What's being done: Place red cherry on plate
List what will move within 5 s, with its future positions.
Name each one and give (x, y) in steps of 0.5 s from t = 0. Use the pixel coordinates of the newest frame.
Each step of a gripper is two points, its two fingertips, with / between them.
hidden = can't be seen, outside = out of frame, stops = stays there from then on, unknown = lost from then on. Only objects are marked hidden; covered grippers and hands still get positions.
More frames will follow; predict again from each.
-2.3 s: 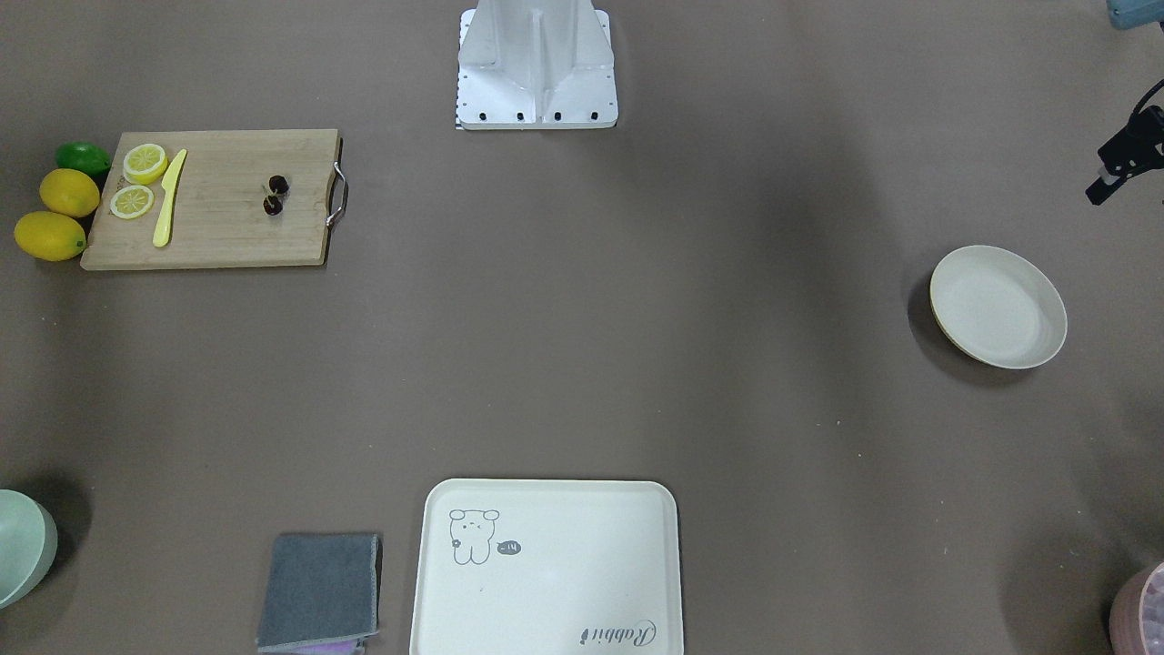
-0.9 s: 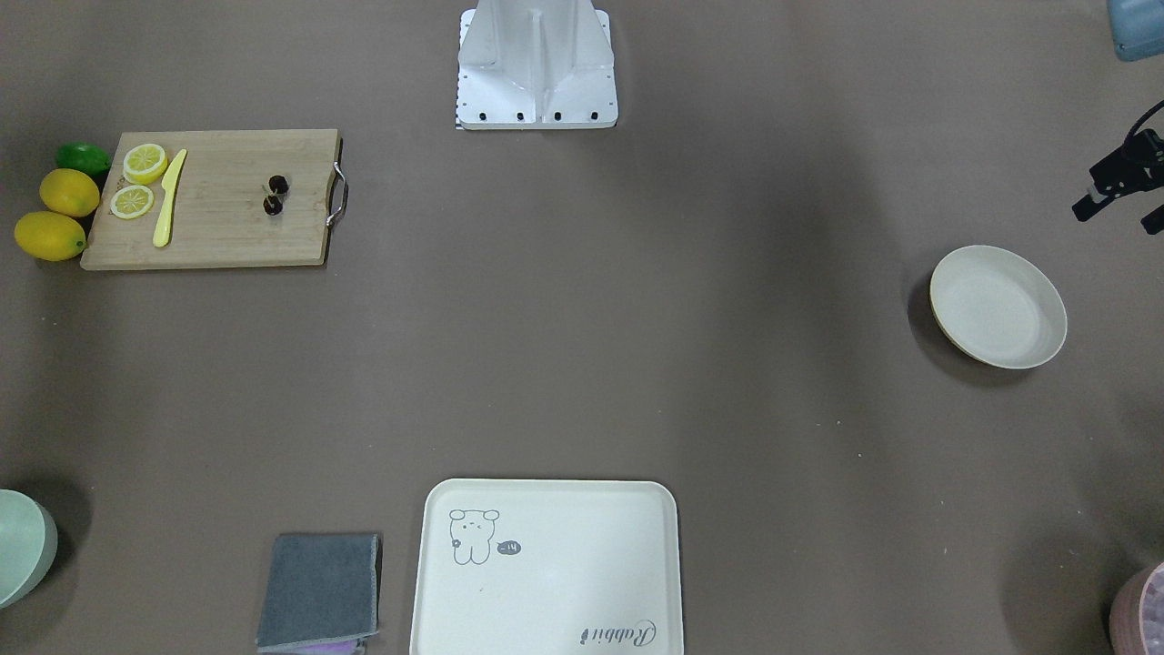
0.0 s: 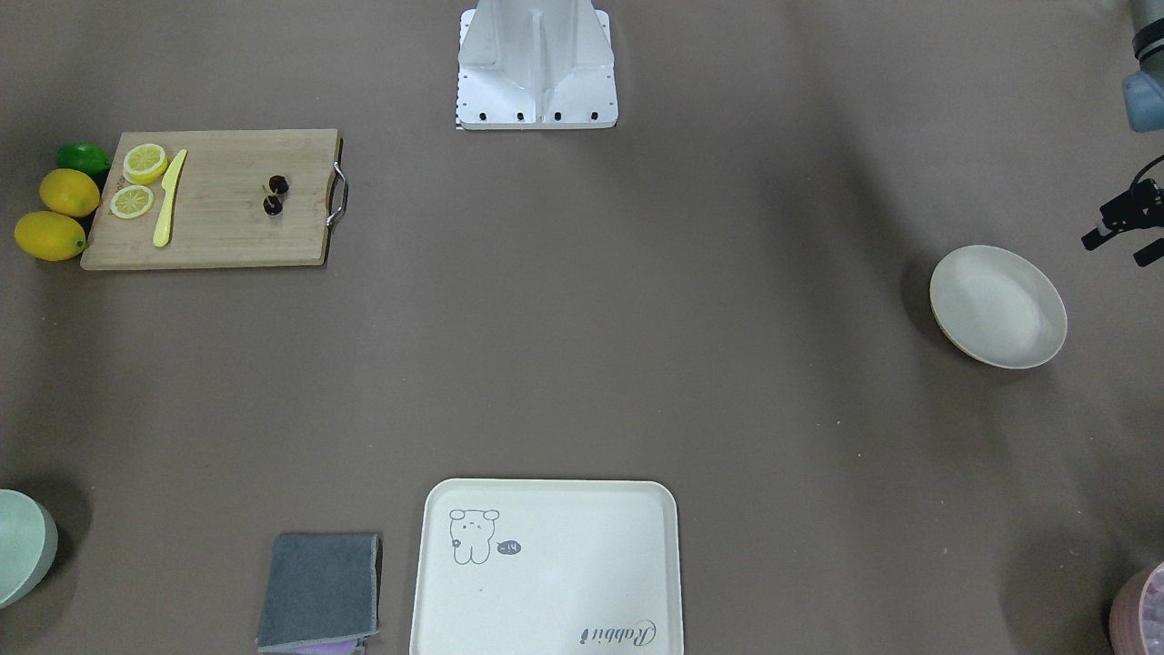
round cream plate: (998, 307) (998, 307) (998, 307) (998, 307) (998, 307) (998, 307) (983, 295) (961, 272) (912, 257) (771, 270) (631, 282)
robot's left gripper: (1134, 263)/(1085, 247) (1132, 290)/(1085, 277) (1095, 322)/(1046, 312) (1062, 322)/(1015, 309) (1058, 307)/(1015, 292) (1055, 302)/(1019, 289) (1037, 297)/(1031, 295) (1014, 282)/(1012, 281) (990, 270)/(988, 270) (824, 286)/(821, 285) (657, 271)/(654, 271)

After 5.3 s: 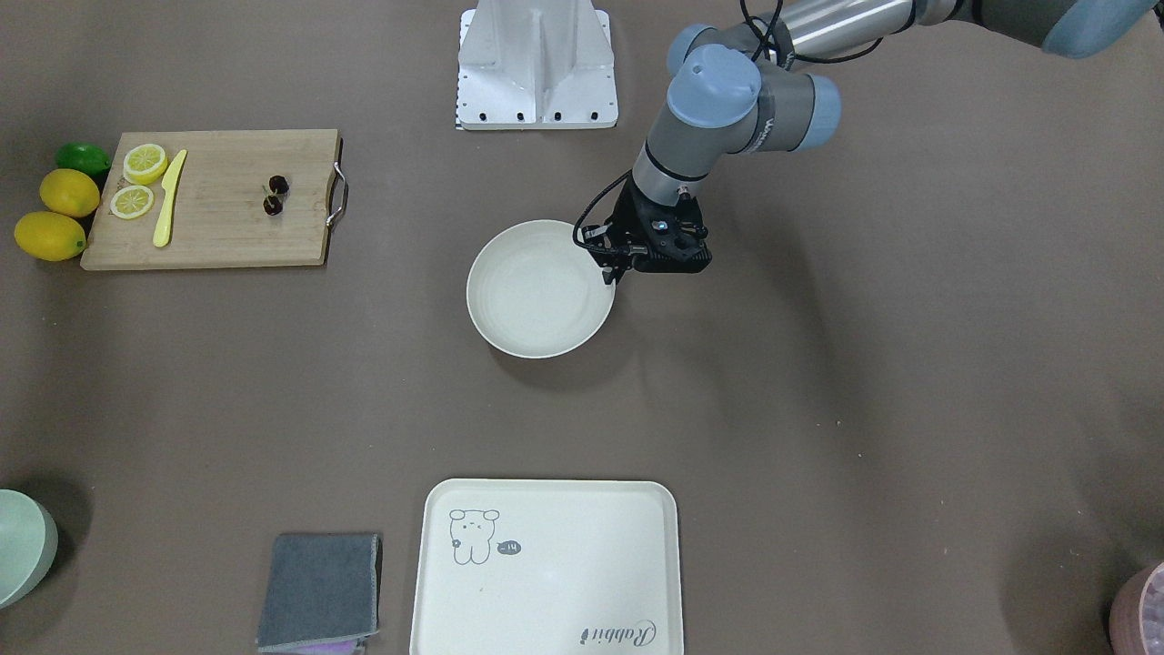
robot's left gripper: (612, 280)/(609, 280) (591, 290)/(586, 290) (618, 280)/(585, 279) (793, 243)/(734, 237) (924, 217)/(870, 207) (940, 227)/(885, 216) (952, 239)/(896, 227) (966, 241)/(910, 231) stops
robot's right gripper: outside outside outside outside outside (87, 197)/(1, 198) (249, 188)/(175, 184) (315, 179)/(252, 175) (301, 201)/(245, 199) (284, 203)/(246, 202) (271, 201)/(264, 201)

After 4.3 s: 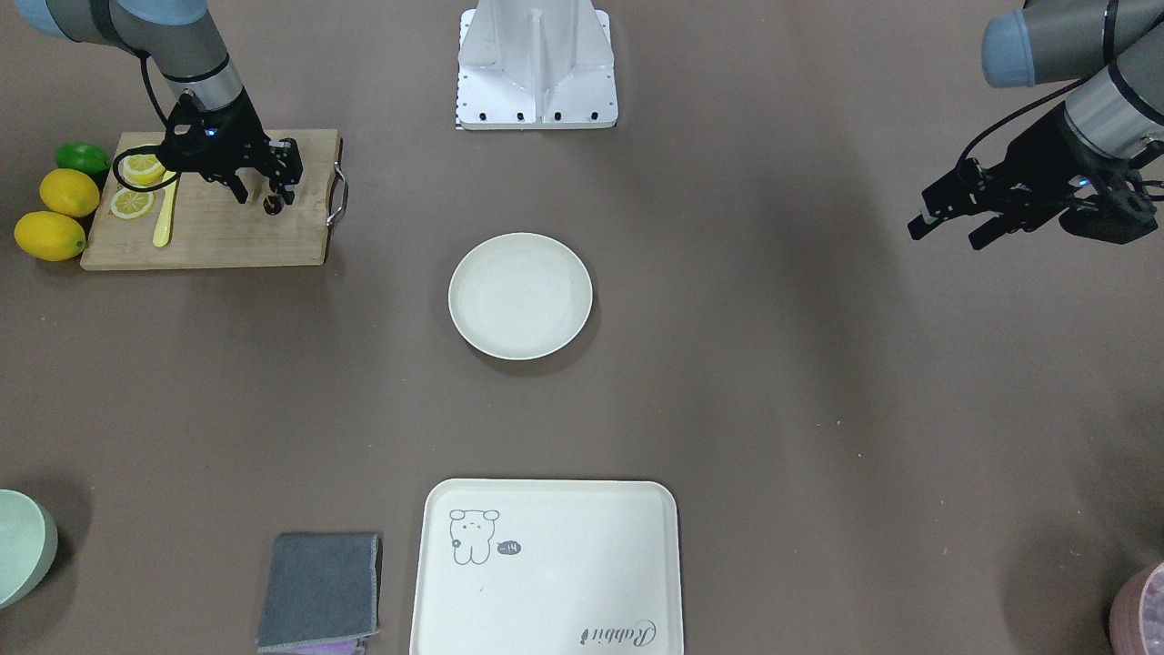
pair of dark red cherries: (275, 195) (275, 193) (274, 187) (270, 173) (266, 159) (380, 209) (497, 261) (527, 296) (525, 306) (524, 315) (524, 315)
robot's left gripper: (969, 245)/(913, 235) (968, 244)/(912, 234) (968, 245)/(911, 234) (966, 245)/(909, 234) (966, 245)/(910, 235) (968, 246)/(912, 237) (974, 251)/(918, 244) (976, 254)/(919, 246) (972, 254)/(914, 246) (970, 253)/(913, 243) (1048, 275)/(988, 263)
robot's right gripper: (292, 203)/(243, 201) (271, 203)/(258, 203) (274, 193)/(266, 193) (222, 168)/(214, 168) (259, 165)/(249, 163) (455, 205)/(445, 204) (541, 276)/(533, 275) (526, 307)/(519, 306) (533, 320)/(501, 315) (508, 277)/(436, 266) (251, 286)/(162, 280)

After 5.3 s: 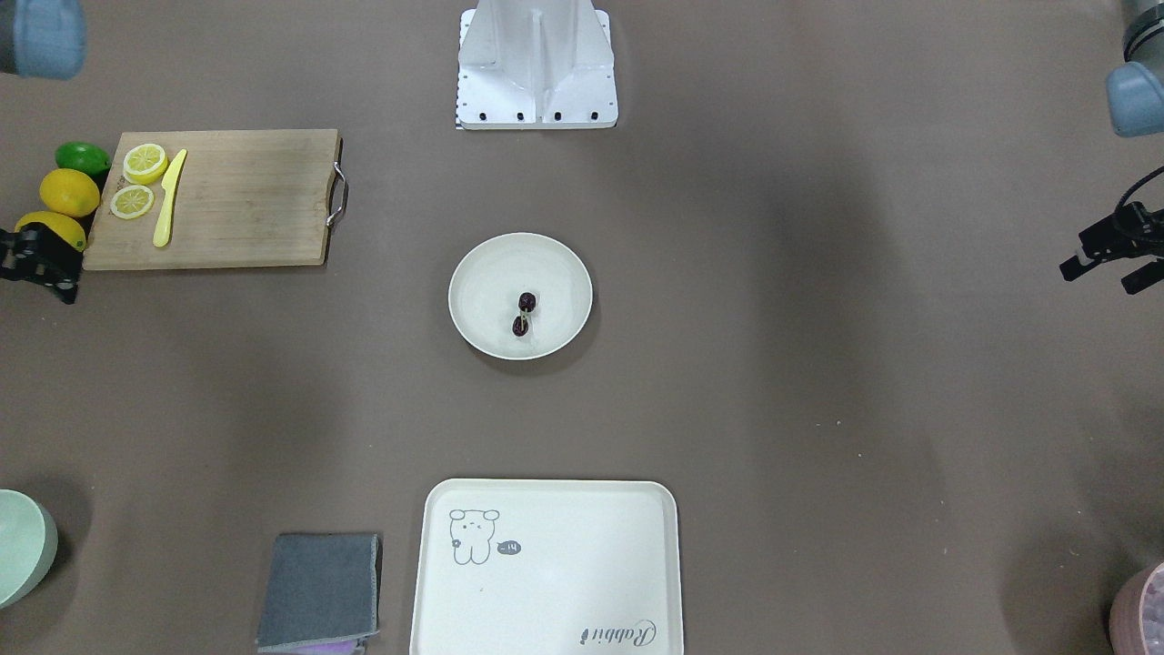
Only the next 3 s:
robot's left gripper: (1121, 289)/(1063, 275) (1141, 297)/(1084, 285) (1082, 296)/(1025, 287) (1040, 276)/(982, 267) (1102, 247)/(1045, 237) outside/(1112, 224) outside/(1124, 214)
robot's right gripper: (69, 296)/outside outside outside outside outside outside outside

